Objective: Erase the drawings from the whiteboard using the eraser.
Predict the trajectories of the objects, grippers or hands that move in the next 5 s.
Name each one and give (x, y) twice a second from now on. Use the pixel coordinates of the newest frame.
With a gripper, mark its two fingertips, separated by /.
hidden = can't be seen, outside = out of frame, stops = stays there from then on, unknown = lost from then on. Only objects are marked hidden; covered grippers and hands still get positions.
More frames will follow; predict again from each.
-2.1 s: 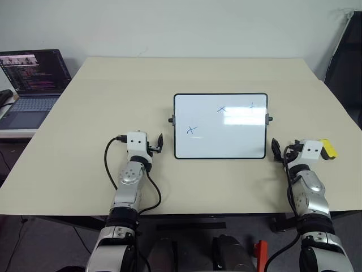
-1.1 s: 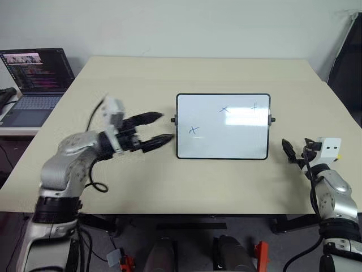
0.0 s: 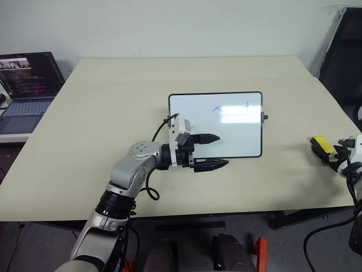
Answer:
yellow and black eraser: (321, 146) (321, 146) (323, 143) (317, 71) (194, 110) (192, 125) (194, 125) (192, 143) (214, 123) (264, 135) (270, 135)
left gripper: (229, 162)/(221, 138) (229, 163)/(220, 139) (227, 160)/(218, 138) (187, 147)/(176, 127) (174, 146)/(159, 129) (180, 146)/(165, 129) (182, 147)/(167, 130) (182, 145)/(167, 128) (179, 136)/(163, 118) (173, 132)/(158, 110) (170, 133)/(156, 110)
right gripper: (312, 145)/(334, 144) (313, 143)/(327, 142) (316, 140)/(329, 139) (310, 69)/(321, 66) (186, 116)/(197, 106) (187, 130)/(192, 121) (191, 130)/(195, 120) (188, 148)/(192, 138) (207, 128)/(216, 118) (258, 141)/(268, 130) (263, 141)/(273, 130)

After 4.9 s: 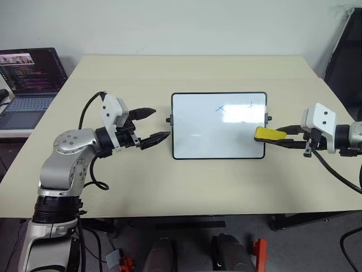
yellow and black eraser: (270, 135) (269, 135) (244, 114) (229, 102) (216, 117) (217, 119) (242, 129) (262, 136) (265, 132) (262, 105) (255, 107)
left gripper: (170, 133)/(156, 110) (171, 132)/(157, 110) (171, 132)/(157, 110) (172, 134)/(158, 112) (172, 136)/(157, 115) (172, 135)/(158, 114) (167, 135)/(153, 113) (166, 137)/(153, 115) (167, 138)/(153, 115) (170, 140)/(158, 118) (172, 141)/(159, 119)
right gripper: (263, 141)/(273, 130) (263, 141)/(272, 130) (235, 118)/(248, 112) (220, 103)/(234, 100) (209, 120)/(220, 114) (210, 121)/(220, 116) (233, 133)/(246, 125) (253, 142)/(265, 132) (256, 137)/(269, 128) (254, 105)/(267, 103) (249, 105)/(262, 105)

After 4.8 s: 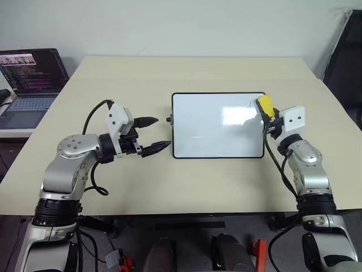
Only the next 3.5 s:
yellow and black eraser: (265, 107) (242, 107) (246, 107) (256, 116) (247, 130) (317, 130) (305, 139) (304, 139)
left gripper: (171, 142)/(159, 120) (172, 141)/(159, 119) (172, 141)/(159, 119) (173, 142)/(161, 120) (178, 136)/(166, 113) (213, 148)/(203, 123) (210, 151)/(201, 126) (157, 103)/(133, 90)
right gripper: (258, 105)/(271, 105) (235, 106)/(248, 104) (239, 108)/(252, 105) (249, 115)/(262, 113) (240, 131)/(253, 128) (311, 129)/(325, 128) (299, 138)/(312, 137) (281, 119)/(305, 115)

